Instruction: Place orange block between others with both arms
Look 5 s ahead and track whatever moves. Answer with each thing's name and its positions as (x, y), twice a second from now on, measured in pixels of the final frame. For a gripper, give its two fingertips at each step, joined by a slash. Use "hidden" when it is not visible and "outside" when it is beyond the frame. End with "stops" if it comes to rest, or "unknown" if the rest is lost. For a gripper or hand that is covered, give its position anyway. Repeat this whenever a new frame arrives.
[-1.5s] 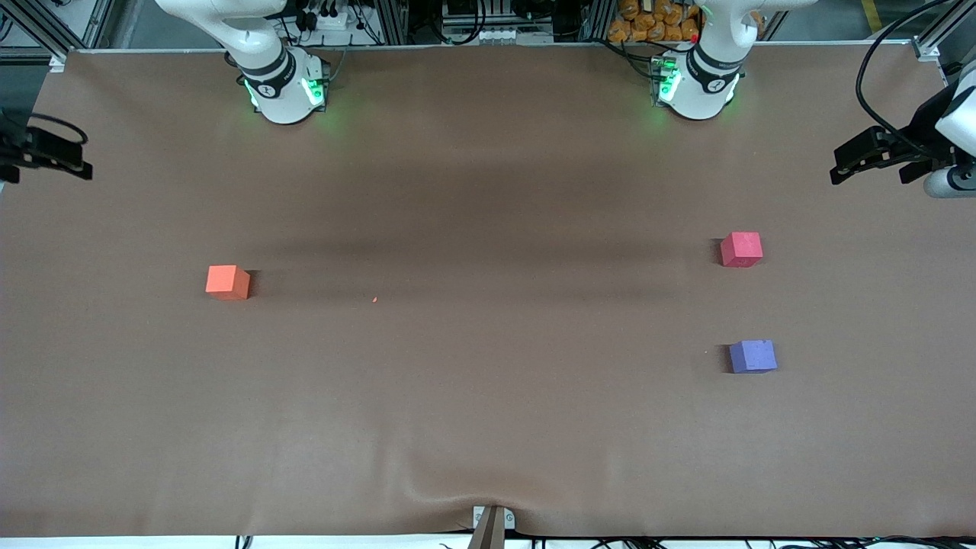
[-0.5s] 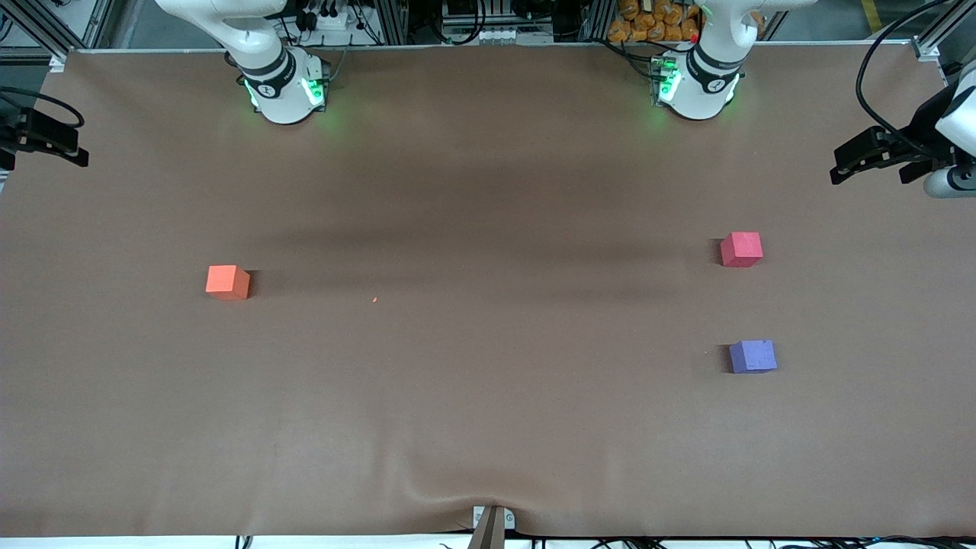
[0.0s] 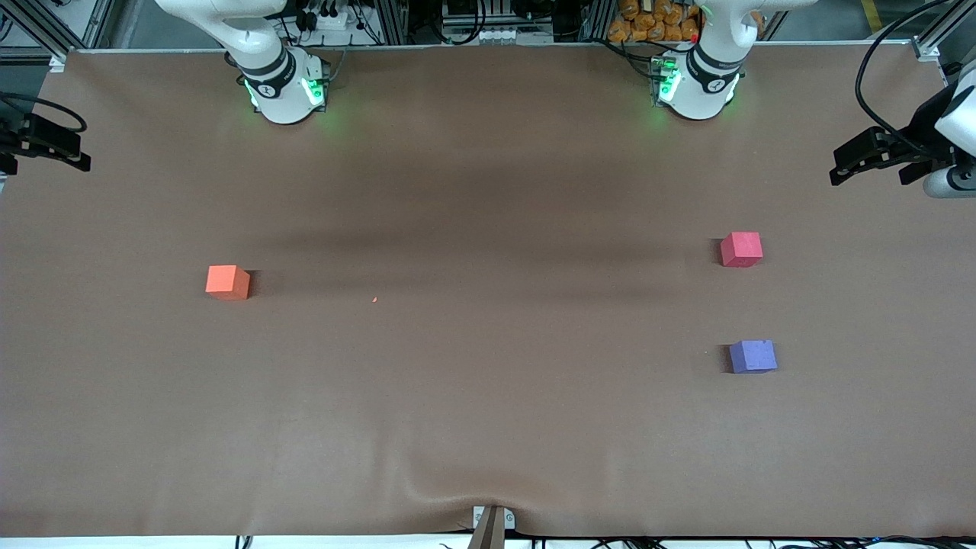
orange block: (227, 282) (227, 282) (227, 282) (227, 282) (228, 282) (229, 282) (230, 282) (230, 285) (266, 292) (355, 278) (435, 251)
robot's left gripper: (834, 181)/(897, 179) (834, 182)/(898, 180) (835, 182)/(899, 180) (835, 183)/(898, 182) (835, 188)/(898, 187) (841, 196)/(904, 194) (842, 195)/(906, 193) (803, 167)/(866, 169) (765, 195)/(825, 194) (763, 235)/(821, 230) (761, 263)/(816, 256)
robot's right gripper: (19, 169)/(87, 165) (40, 199)/(104, 196) (95, 260)/(149, 257) (145, 284)/(190, 283) (181, 291)/(222, 290) (194, 293)/(234, 290) (205, 290)/(241, 286) (217, 285)/(239, 281) (247, 296)/(268, 293) (345, 275)/(364, 277) (429, 251)/(450, 253)

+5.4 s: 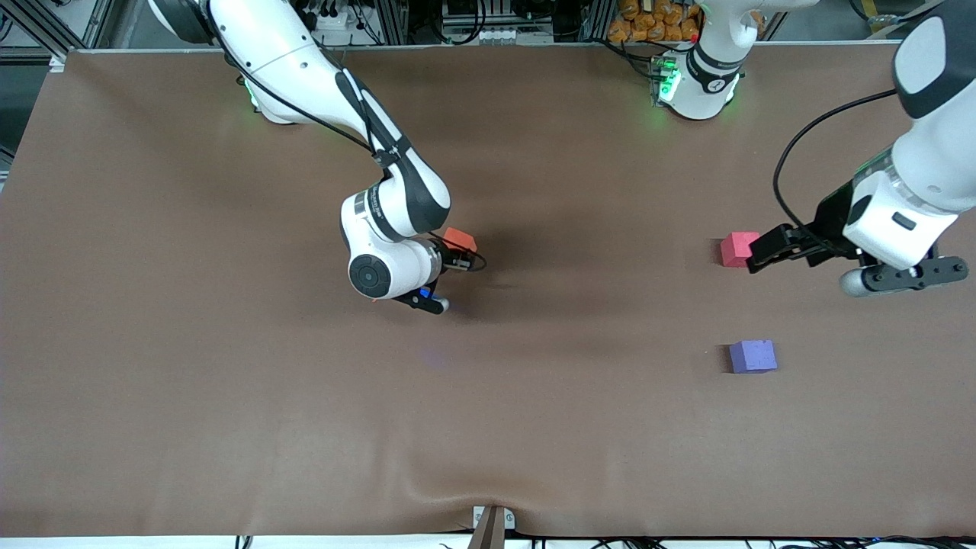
orange block: (458, 247) (470, 256) (470, 258) (470, 259) (470, 259) (470, 259) (470, 259) (471, 258) stops
robot's left gripper: (750, 268)/(804, 262) (625, 284)/(676, 287) (554, 287)/(600, 286) (554, 286)/(599, 284) (511, 296)/(552, 287) (483, 304)/(520, 289) (460, 285)/(494, 265) (462, 274)/(494, 252) (467, 268)/(498, 246) (464, 264)/(493, 239) (473, 268)/(495, 245)
robot's right gripper: (448, 246)/(468, 252) (464, 252)/(479, 266) (458, 251)/(479, 272) (422, 275)/(450, 300) (326, 282)/(366, 294) (182, 265)/(227, 270) (104, 257)/(158, 254) (67, 228)/(128, 225) (50, 225)/(113, 219) (29, 223)/(91, 220) (37, 224)/(99, 220)

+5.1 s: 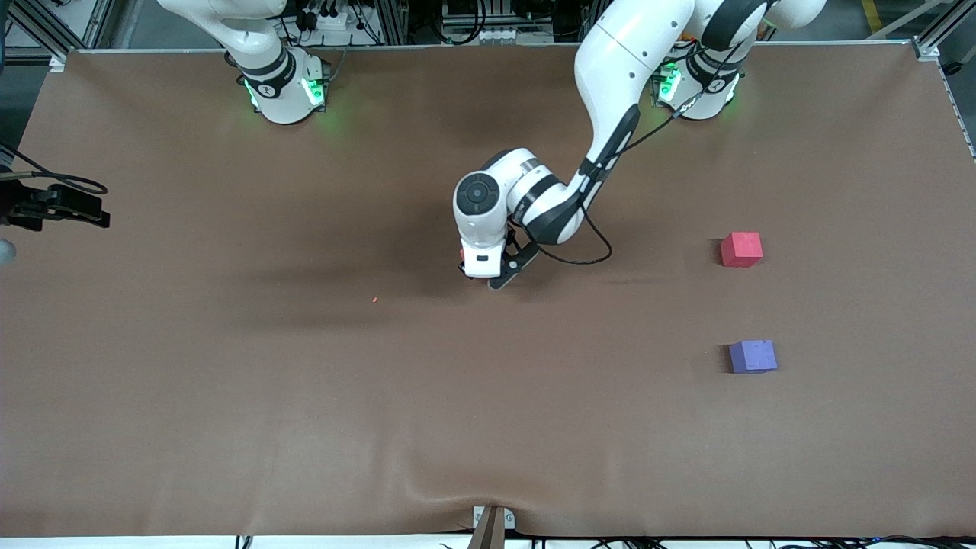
orange block: (479, 256) (519, 295) (609, 334) (683, 316) (746, 291) (765, 287) (757, 288) (751, 293) stops
robot's left gripper: (479, 271)/(497, 254) (523, 312)/(538, 297) (616, 356)/(629, 339) (689, 334)/(706, 320) (744, 309)/(765, 302) (759, 302)/(781, 300) (744, 303)/(765, 302) (740, 307)/(761, 307) stops

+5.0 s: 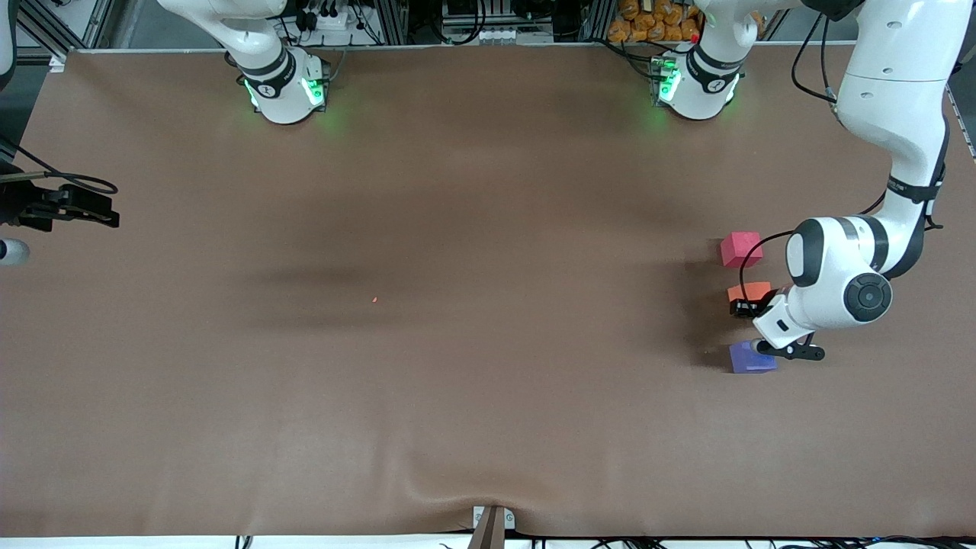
robot's left gripper: (737, 312)/(757, 314) (731, 310)/(769, 314) (734, 311)/(775, 315) (753, 308)/(798, 311) (794, 283)/(849, 285) (774, 224)/(836, 224) (775, 193)/(839, 194) (773, 191)/(837, 193) (782, 174)/(846, 175) (785, 173)/(850, 174) (787, 166)/(852, 167)

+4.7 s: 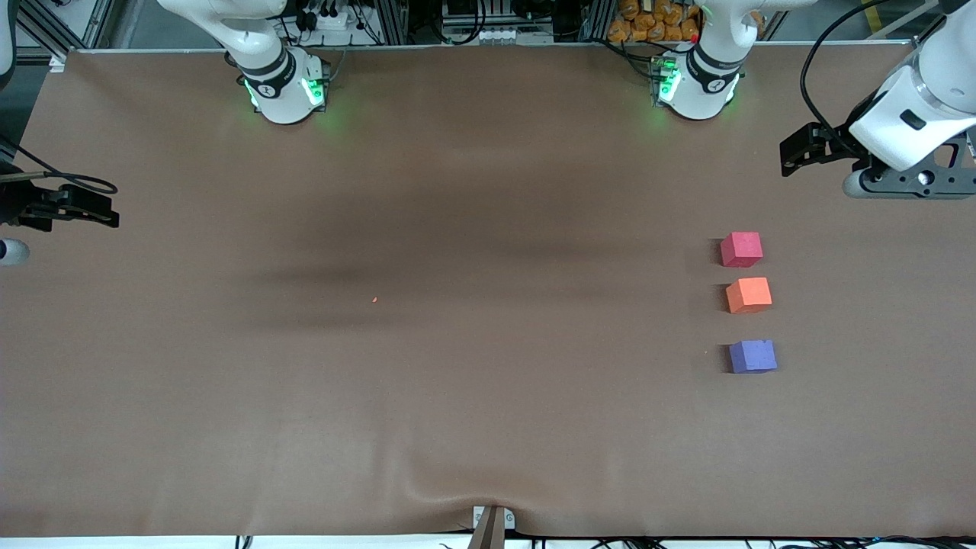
robot's left gripper: (785, 171)/(850, 172) (791, 161)/(857, 160) (821, 156)/(886, 152) (829, 142)/(894, 139) (826, 148)/(890, 147) (824, 161)/(887, 158) (822, 177)/(884, 175) stops

